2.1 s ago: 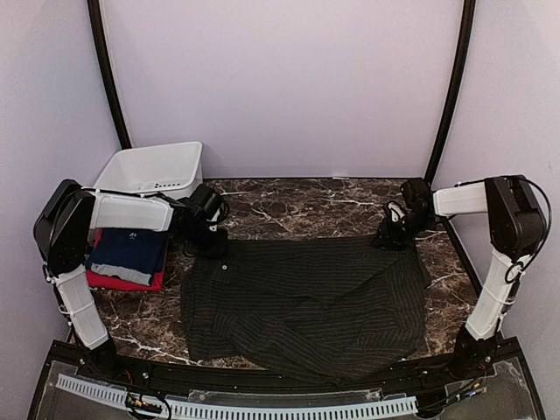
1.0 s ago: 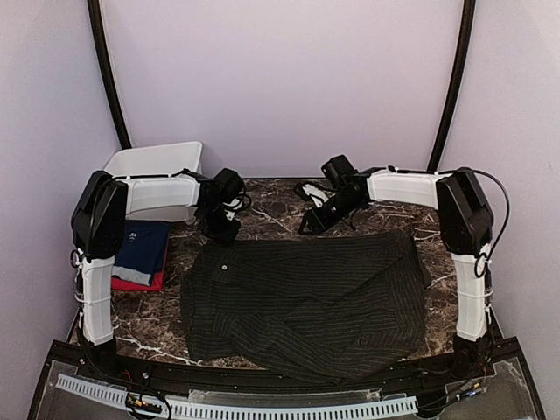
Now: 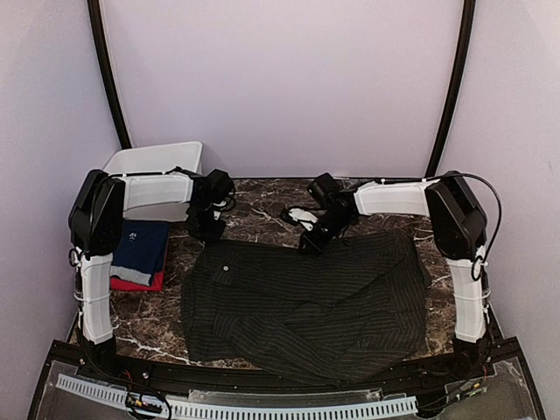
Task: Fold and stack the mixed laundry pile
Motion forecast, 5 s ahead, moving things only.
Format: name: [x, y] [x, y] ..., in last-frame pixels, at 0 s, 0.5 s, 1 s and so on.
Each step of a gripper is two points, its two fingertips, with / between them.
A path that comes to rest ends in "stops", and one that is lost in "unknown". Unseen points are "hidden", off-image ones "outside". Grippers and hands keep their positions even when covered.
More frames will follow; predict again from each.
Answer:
dark pinstriped shirt: [308, 303] [307, 305] [307, 305] [306, 306] [304, 309] [302, 311] [306, 308] [313, 305] [311, 303] [302, 291] [294, 281]
robot's left gripper: [203, 240]/[210, 243] [195, 230]/[207, 233] [208, 228]/[223, 229] [179, 229]/[191, 230] [224, 233]/[237, 240] [243, 236]/[249, 251] [224, 256]/[226, 262] [188, 238]/[198, 248] [210, 210]/[224, 218] [220, 255]/[232, 260] [207, 223]/[221, 225]
robot's right gripper: [300, 253]/[300, 252] [298, 262]/[298, 262] [297, 250]/[297, 250] [298, 250]/[299, 250] [286, 262]/[286, 261] [293, 255]/[293, 254] [301, 252]/[301, 252] [309, 238]/[309, 238] [319, 221]/[332, 211] [362, 250]/[373, 248] [355, 223]/[365, 221]

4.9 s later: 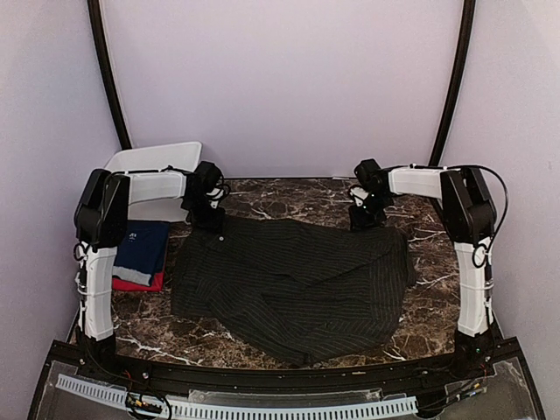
dark pinstriped shirt: [295, 282] [292, 279] [298, 275] [305, 269] stops
robot's left gripper: [209, 229]/[222, 232] [220, 215]/[235, 220] [231, 257]/[245, 262] [230, 253]/[246, 256] [218, 278]/[235, 279] [240, 273]/[241, 273] [239, 231]/[247, 238] [223, 275]/[236, 276] [244, 275]/[244, 275] [244, 243]/[244, 244] [243, 233]/[243, 233]
robot's right gripper: [353, 230]/[364, 228] [356, 220]/[367, 218] [359, 246]/[369, 245] [365, 226]/[377, 225] [345, 213]/[358, 211] [344, 217]/[357, 215] [329, 217]/[338, 214] [328, 217]/[337, 214] [328, 218]/[337, 215] [309, 233]/[315, 227] [274, 245]/[273, 241]

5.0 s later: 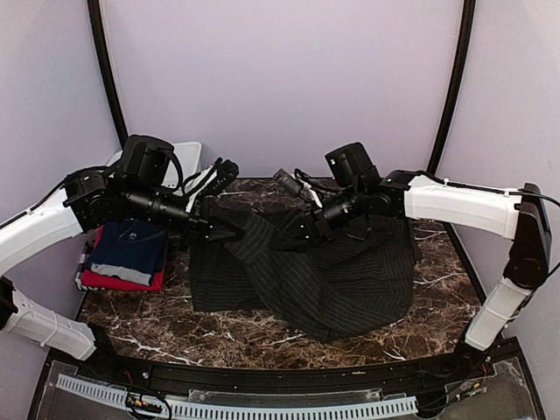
dark pinstriped shirt: [307, 266] [311, 250] [318, 242] [318, 242] [321, 237] [325, 227] [323, 223] [317, 223] stops
robot's left gripper: [243, 234]/[243, 234] [218, 208]/[232, 215] [184, 311]/[197, 306] [195, 308]/[203, 305] [196, 302]/[197, 301] [201, 259]/[201, 259] [206, 245]/[206, 245] [205, 247]/[206, 246] [199, 249]/[204, 247] [191, 229]/[208, 222] [196, 243]/[213, 238]
robot's right gripper: [274, 245]/[273, 240] [326, 174]/[326, 174] [361, 147]/[362, 147] [366, 146]/[366, 145] [375, 133]/[375, 133] [376, 114]/[376, 114] [368, 93]/[368, 93] [340, 105]/[340, 104] [327, 112]/[327, 112] [332, 108]/[332, 108] [340, 107]/[340, 107]

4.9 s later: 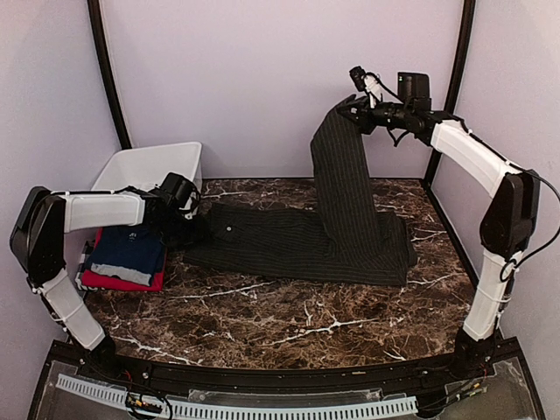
dark pinstriped shirt: [317, 224] [317, 224] [317, 224] [317, 224] [318, 221] [318, 221] [316, 225] [310, 236] [305, 244] [307, 249] [310, 253]
robot's left gripper: [195, 245]/[212, 239] [200, 242]/[213, 240] [200, 239]/[214, 238] [209, 239]/[210, 239] [206, 225]/[207, 225] [204, 230]/[204, 230] [199, 244]/[202, 244] [201, 222]/[214, 222] [217, 256]/[228, 257] [238, 282]/[250, 285] [210, 246]/[238, 243]
robot's right gripper: [338, 110]/[338, 110] [341, 108]/[341, 108] [340, 109]/[340, 108] [340, 109]/[340, 109] [347, 105]/[348, 105] [352, 102]/[352, 102] [346, 116]/[346, 116] [321, 158]/[321, 158] [316, 210]/[317, 210] [331, 231]/[331, 231] [305, 205]/[305, 205]

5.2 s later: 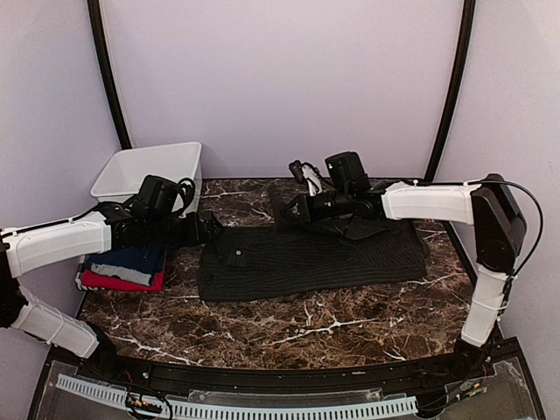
dark pinstriped shirt: [311, 255] [308, 259] [308, 260] [308, 260] [308, 260] [308, 260] [308, 260] [306, 259] [304, 256] [303, 262] [308, 282]
robot's left gripper: [195, 239]/[224, 230] [187, 240]/[218, 231] [207, 244]/[236, 243] [221, 264]/[241, 267] [218, 267]/[231, 268] [224, 271]/[233, 272] [230, 258]/[231, 258] [214, 255]/[226, 258] [229, 239]/[243, 244] [234, 276]/[244, 281] [268, 308]/[283, 315]
robot's right gripper: [281, 214]/[281, 214] [243, 274]/[249, 269] [273, 237]/[287, 228] [336, 242]/[352, 241] [359, 247]/[374, 247] [362, 245]/[377, 246] [367, 239]/[382, 240] [372, 247]/[381, 249] [370, 257]/[378, 259] [360, 229]/[365, 229] [317, 215]/[326, 213]

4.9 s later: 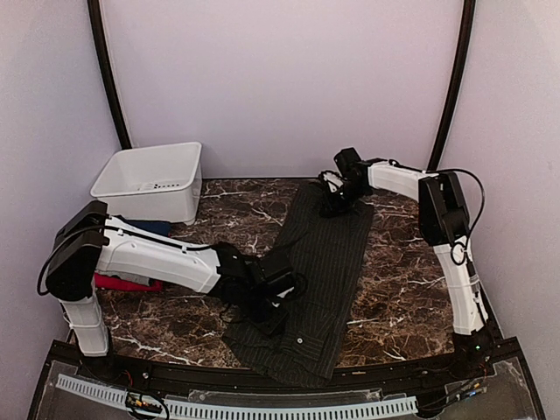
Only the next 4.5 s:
dark pinstriped shirt: [308, 282] [308, 282] [306, 276] [301, 266] [300, 266] [300, 266] [300, 266] [300, 269] [301, 266] [303, 245]
robot's left gripper: [268, 321]/[281, 329] [266, 256]/[281, 259] [260, 287]/[273, 291] [257, 281]/[271, 285] [245, 270]/[264, 272] [233, 329]/[250, 330] [237, 326]/[254, 326] [251, 332]/[256, 331] [265, 338]/[266, 338] [276, 256]/[276, 256]
robot's right gripper: [322, 214]/[329, 214] [334, 207]/[344, 207] [329, 238]/[337, 236] [315, 223]/[325, 219] [331, 198]/[346, 196] [351, 293]/[363, 294] [346, 316]/[358, 319] [336, 333]/[341, 334] [336, 331]/[337, 331] [333, 252]/[333, 252]

